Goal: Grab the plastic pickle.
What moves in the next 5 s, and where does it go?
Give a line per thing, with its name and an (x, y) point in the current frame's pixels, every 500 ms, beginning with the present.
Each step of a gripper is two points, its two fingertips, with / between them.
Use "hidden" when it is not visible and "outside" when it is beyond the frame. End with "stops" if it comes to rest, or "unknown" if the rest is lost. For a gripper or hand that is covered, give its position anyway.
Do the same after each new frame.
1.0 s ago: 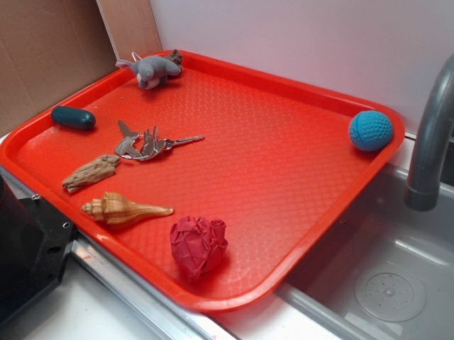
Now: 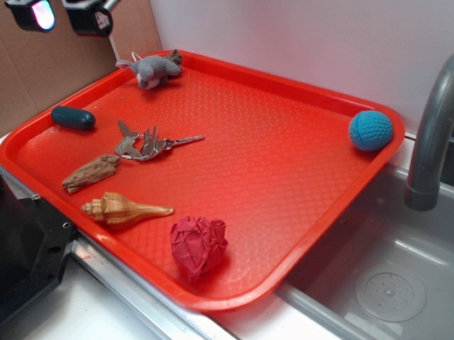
dark green plastic pickle: (73, 118) (73, 118) (73, 118) (84, 124) (91, 130) stops
robot's right gripper: (53, 33)/(100, 37) (78, 62)/(97, 74) (79, 80)/(68, 101) (71, 108)/(53, 140) (67, 125)/(48, 157) (48, 97)/(39, 131) (73, 66)/(85, 94) (76, 86)/(111, 105) (96, 111)/(137, 121) (102, 112)/(143, 119) (103, 90)/(146, 97)

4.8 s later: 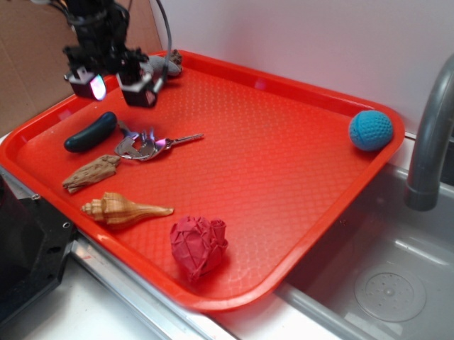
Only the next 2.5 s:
dark green plastic pickle: (92, 133) (92, 133) (92, 134) (91, 134) (83, 133) (74, 133)
robot's right gripper: (104, 102)/(146, 108) (104, 90)/(147, 97) (79, 100)/(118, 112) (82, 113)/(116, 128) (104, 119)/(132, 134) (101, 128)/(117, 137)

